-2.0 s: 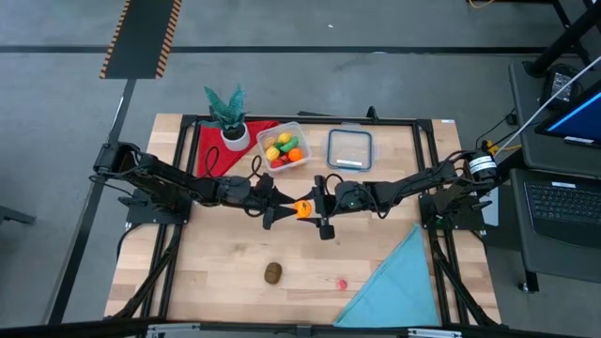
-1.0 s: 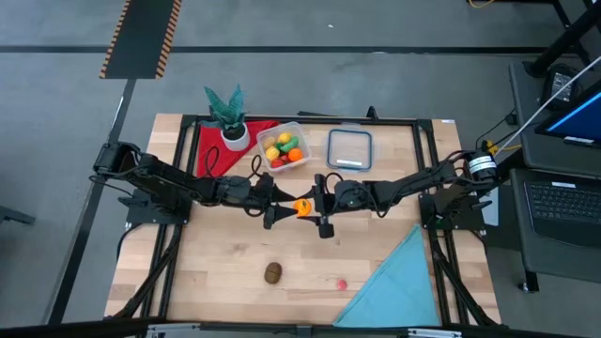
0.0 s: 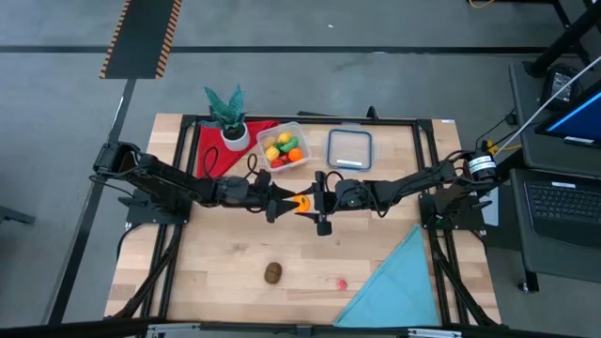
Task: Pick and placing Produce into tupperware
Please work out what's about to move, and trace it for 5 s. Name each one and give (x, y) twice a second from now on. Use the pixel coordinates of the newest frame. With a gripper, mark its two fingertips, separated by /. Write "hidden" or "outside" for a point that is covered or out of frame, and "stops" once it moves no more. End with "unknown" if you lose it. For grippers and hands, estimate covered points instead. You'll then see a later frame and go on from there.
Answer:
orange bell pepper: (300, 204) (300, 203) (300, 203) (300, 203) (301, 204) (301, 204) (301, 205) (302, 203) (301, 198) (282, 188) (267, 179)
robot's left gripper: (296, 194)/(300, 204) (299, 202)/(302, 212) (300, 199)/(303, 208) (300, 198)/(303, 206) (303, 201)/(306, 208) (311, 206)/(313, 214) (311, 206)/(312, 214) (311, 204)/(312, 212) (311, 198)/(312, 207) (293, 185)/(294, 196) (275, 172)/(279, 184)
robot's right gripper: (296, 212)/(295, 196) (296, 212)/(295, 196) (296, 212)/(295, 196) (296, 212)/(295, 196) (296, 212)/(295, 196) (297, 213)/(296, 197) (297, 213)/(296, 197) (297, 213)/(296, 196) (302, 207)/(302, 190) (307, 205)/(309, 188) (312, 196)/(316, 180)

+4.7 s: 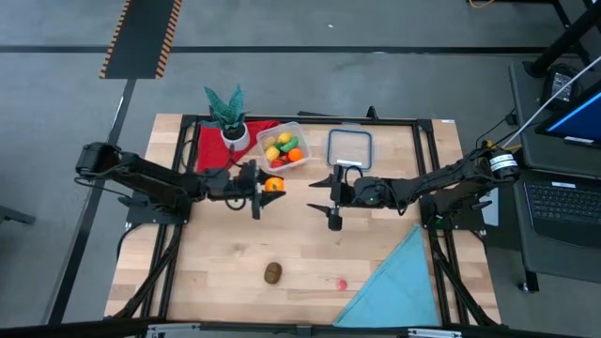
orange bell pepper: (274, 185) (264, 176) (262, 170) (266, 159) (272, 147) (281, 140) (285, 137) (286, 136) (287, 137) (289, 138) (296, 142)
robot's left gripper: (285, 180)/(287, 192) (271, 168)/(277, 179) (267, 162)/(274, 173) (266, 154)/(274, 164) (276, 141)/(284, 150) (289, 131)/(296, 139) (288, 136)/(295, 145) (289, 136)/(296, 143) (289, 137)/(296, 143) (290, 136)/(298, 143) (291, 130)/(299, 139)
robot's right gripper: (307, 204)/(309, 186) (317, 190)/(322, 174) (318, 186)/(325, 171) (318, 187)/(325, 172) (319, 179)/(326, 165) (321, 172)/(329, 158) stops

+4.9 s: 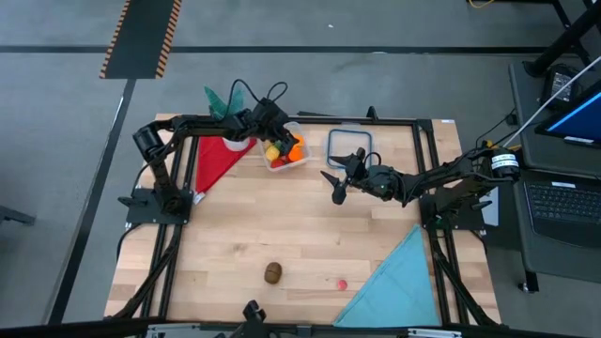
robot's left gripper: (290, 133)/(299, 142) (288, 131)/(296, 143) (276, 167)/(276, 184) (272, 193)/(268, 212) (270, 195)/(265, 213) (261, 217)/(257, 236) (251, 246)/(250, 267) (257, 271)/(264, 290) (259, 266)/(273, 278) (264, 260)/(278, 272) (264, 262)/(280, 270)
robot's right gripper: (321, 172)/(329, 158) (321, 172)/(329, 158) (317, 195)/(319, 178) (319, 205)/(317, 188) (319, 205)/(317, 188) (319, 205)/(317, 188) (319, 206)/(317, 189) (320, 219)/(317, 201) (322, 228)/(318, 210) stops

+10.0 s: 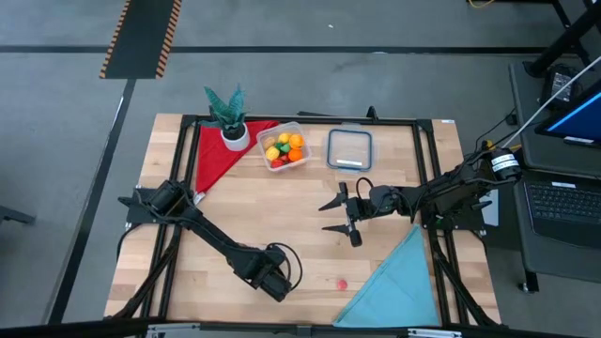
brown kiwi: hidden hidden hidden hidden (264, 244) (266, 224) (268, 204) (271, 186) (275, 172) (280, 156) (283, 142)
robot's left gripper: (265, 270)/(277, 282) (267, 268)/(276, 279) (268, 255)/(276, 267) (265, 237)/(274, 250) (267, 236)/(275, 250) (265, 217)/(274, 229) (267, 187)/(279, 195) (270, 184)/(282, 191) (271, 169)/(283, 176) (280, 151)/(291, 159) (281, 136)/(292, 144)
robot's right gripper: (322, 229)/(319, 211) (322, 229)/(319, 211) (322, 229)/(319, 211) (322, 229)/(319, 211) (322, 229)/(319, 211) (318, 212)/(318, 194) (318, 198)/(322, 182) (318, 196)/(323, 180) (318, 182)/(325, 167) (319, 177)/(326, 162) (321, 169)/(329, 156)

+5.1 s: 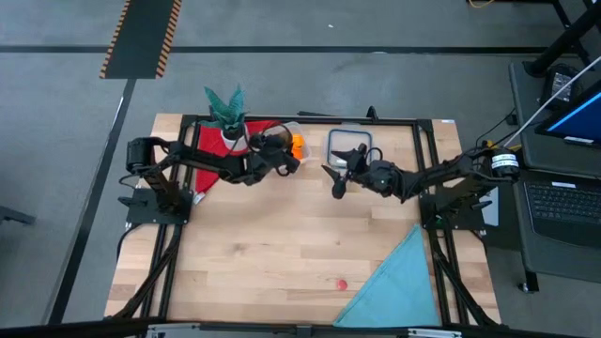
brown kiwi: (283, 140) (286, 140) (280, 144) (277, 142) (275, 141) (278, 146) (282, 150) stops
robot's left gripper: (281, 135)/(293, 142) (285, 133)/(295, 142) (279, 139)/(288, 150) (271, 138)/(279, 148) (271, 136)/(279, 147) (275, 144)/(282, 154) (279, 149)/(286, 160) (282, 149)/(288, 160) (281, 148)/(289, 161) (294, 155)/(299, 172) (295, 189)/(293, 209)
robot's right gripper: (322, 166)/(330, 153) (322, 164)/(329, 151) (320, 169)/(326, 156) (320, 170)/(326, 156) (320, 170)/(326, 156) (320, 171)/(326, 157) (320, 171)/(326, 157) (320, 172)/(326, 158) (320, 172)/(326, 158) (325, 175)/(330, 160) (352, 199)/(349, 183)

